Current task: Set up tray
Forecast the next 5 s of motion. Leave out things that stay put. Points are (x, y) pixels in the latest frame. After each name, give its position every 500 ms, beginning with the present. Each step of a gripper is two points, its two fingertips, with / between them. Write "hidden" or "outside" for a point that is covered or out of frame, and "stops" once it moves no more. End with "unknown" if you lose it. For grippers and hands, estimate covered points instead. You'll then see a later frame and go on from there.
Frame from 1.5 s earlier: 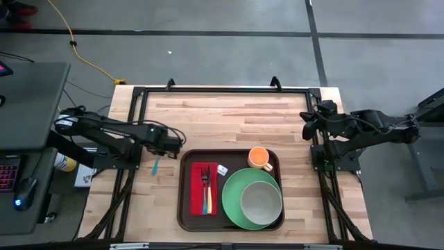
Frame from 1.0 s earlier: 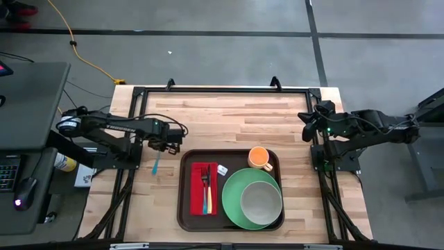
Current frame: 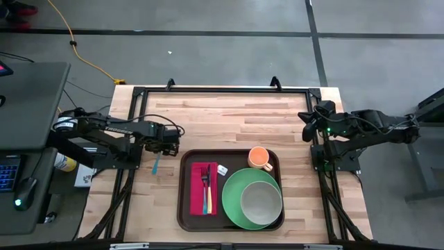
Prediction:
spoon with blue handle: (159, 153) (159, 153) (160, 153) (161, 153) (165, 151) (183, 155) (179, 153) (170, 149) (160, 146) (181, 166) (191, 172)
robot's left gripper: (157, 152)/(166, 154) (158, 151)/(165, 153) (158, 152)/(163, 154) (160, 152)/(162, 153) (163, 151)/(163, 151) (184, 153)/(184, 153) (194, 155)/(194, 155) (169, 145)/(169, 145) (163, 142)/(164, 143) (185, 163)/(185, 164) (194, 166)/(194, 166)
robot's right gripper: (298, 114)/(298, 114) (298, 114)/(298, 114) (297, 114)/(297, 114) (297, 114)/(297, 114) (298, 114)/(298, 114) (298, 114)/(298, 114) (297, 114)/(297, 114) (297, 116)/(297, 116) (295, 120)/(295, 120) (295, 125)/(295, 125) (299, 127)/(299, 127)

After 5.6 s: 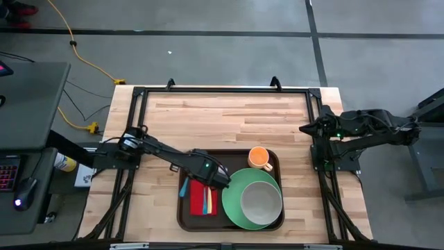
spoon with blue handle: (189, 173) (194, 183) (195, 185) (197, 190) (198, 188) stops
robot's left gripper: (190, 170)/(190, 170) (196, 180)/(197, 180) (197, 182)/(197, 182) (198, 187)/(198, 187) (198, 184)/(200, 185) (200, 184)/(203, 185) (197, 178)/(202, 180) (205, 167)/(208, 169) (213, 164)/(215, 165) (213, 167)/(213, 167) (214, 170)/(215, 171)

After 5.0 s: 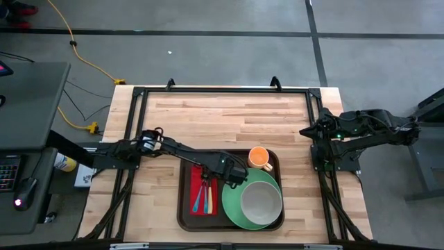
robot's left gripper: (214, 170)/(215, 171) (212, 171)/(213, 171) (208, 169)/(209, 170) (210, 169)/(211, 169) (210, 168)/(211, 169) (206, 169)/(207, 169) (199, 169)/(200, 170) (205, 172)/(206, 173) (201, 171)/(202, 172) (203, 172)/(205, 173) (199, 172)/(201, 172)

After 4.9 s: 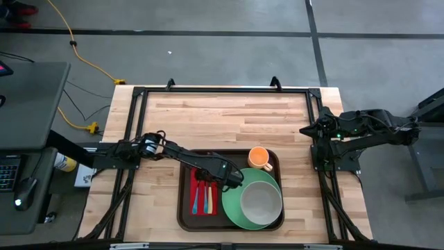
robot's left gripper: (200, 172)/(201, 173) (200, 172)/(201, 173) (200, 174)/(201, 175) (196, 172)/(197, 173) (195, 171)/(196, 172) (199, 174)/(201, 175) (197, 173)/(198, 174) (203, 180)/(204, 181) (203, 185)/(205, 186) (202, 157)/(204, 158) (183, 139)/(185, 140)
robot's right gripper: (299, 131)/(299, 131) (299, 131)/(299, 131) (299, 131)/(299, 131) (299, 131)/(299, 131) (299, 130)/(299, 130) (299, 130)/(299, 130) (299, 130)/(299, 130) (299, 130)/(299, 130) (299, 129)/(299, 129) (300, 133)/(300, 133) (336, 113)/(336, 113)

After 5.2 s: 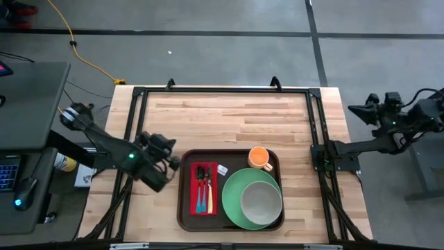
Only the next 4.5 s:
robot's left gripper: (176, 139)/(177, 140) (184, 157)/(184, 158) (193, 151)/(193, 153) (189, 148)/(190, 150) (187, 143)/(187, 144) (187, 138)/(188, 140) (185, 132)/(186, 133) (172, 131)/(172, 133) (173, 145)/(173, 147) (175, 145)/(175, 146)
robot's right gripper: (347, 107)/(347, 107) (330, 106)/(330, 106) (301, 114)/(301, 114) (298, 113)/(298, 113) (294, 117)/(294, 117) (292, 120)/(292, 120) (291, 123)/(291, 123) (293, 128)/(293, 128) (289, 124)/(289, 124) (288, 125)/(288, 125)

